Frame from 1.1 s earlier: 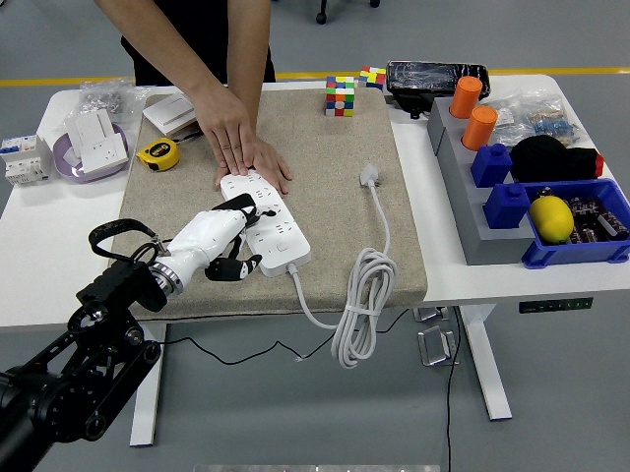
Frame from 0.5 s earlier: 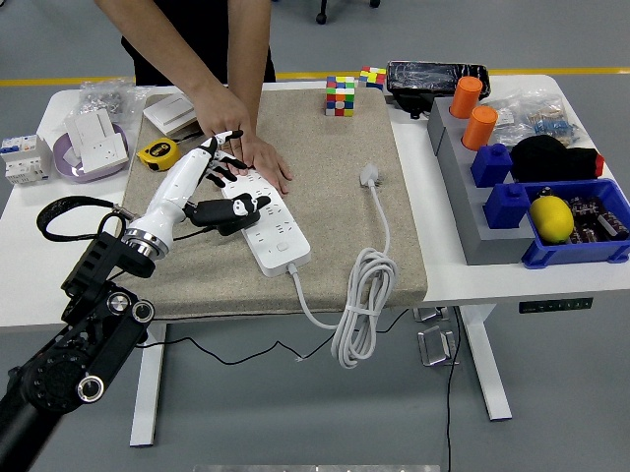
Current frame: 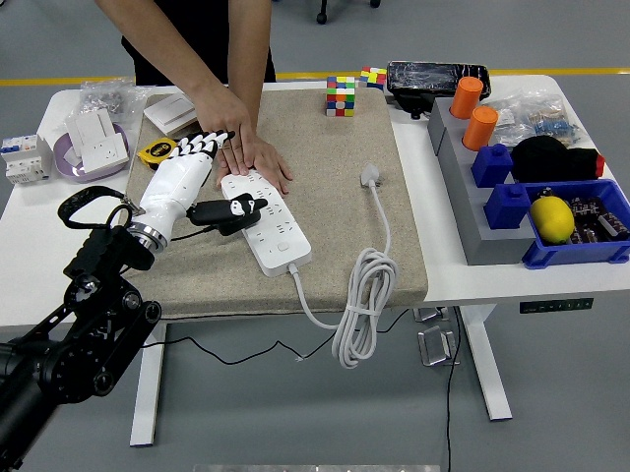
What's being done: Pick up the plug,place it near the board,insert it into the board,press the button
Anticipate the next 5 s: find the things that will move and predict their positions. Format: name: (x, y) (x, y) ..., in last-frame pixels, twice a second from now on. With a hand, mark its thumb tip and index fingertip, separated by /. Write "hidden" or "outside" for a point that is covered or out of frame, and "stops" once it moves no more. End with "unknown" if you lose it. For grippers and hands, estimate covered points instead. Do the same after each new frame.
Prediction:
black power adapter plug: (236, 212) (236, 212) (236, 212) (236, 212) (235, 215) (234, 215) (233, 212) (214, 196) (185, 206) (178, 218) (178, 226)
white and black robot hand: (265, 203)/(233, 134) (260, 229)/(236, 167) (253, 226)/(229, 184) (256, 227)/(233, 190) (247, 230)/(228, 205) (247, 231)/(228, 205) (245, 226)/(224, 201) (225, 209)/(204, 186) (198, 219)/(175, 197) (191, 229)/(168, 207) (195, 228)/(171, 196)

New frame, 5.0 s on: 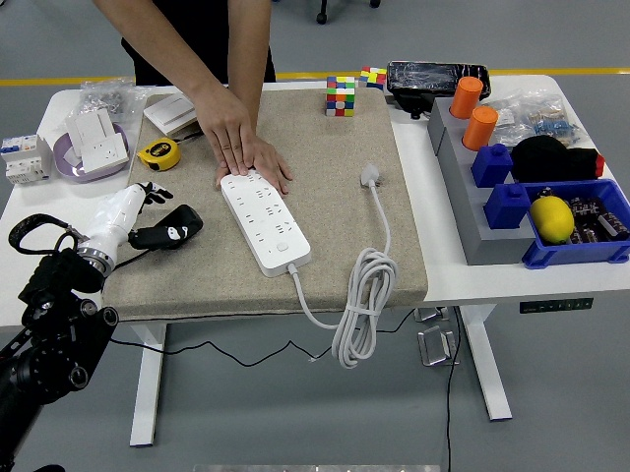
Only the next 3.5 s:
white and black robot hand: (195, 228)/(171, 196) (196, 181)/(164, 152) (149, 126)/(152, 125) (73, 108)/(126, 116) (58, 116)/(104, 121) (48, 124)/(81, 123) (34, 133)/(66, 132) (27, 133)/(62, 135)
human hand on the left: (244, 138)/(249, 165) (244, 138)/(249, 164) (242, 132)/(247, 159) (156, 46)/(160, 57) (154, 52)/(156, 59) (174, 64)/(178, 70) (185, 64)/(190, 70) (191, 71)/(196, 77)
human hand on the right: (218, 187)/(285, 193) (217, 186)/(284, 192) (213, 185)/(287, 193) (223, 163)/(287, 188) (228, 90)/(259, 109) (232, 46)/(236, 53) (239, 43)/(244, 55) (237, 39)/(241, 51)

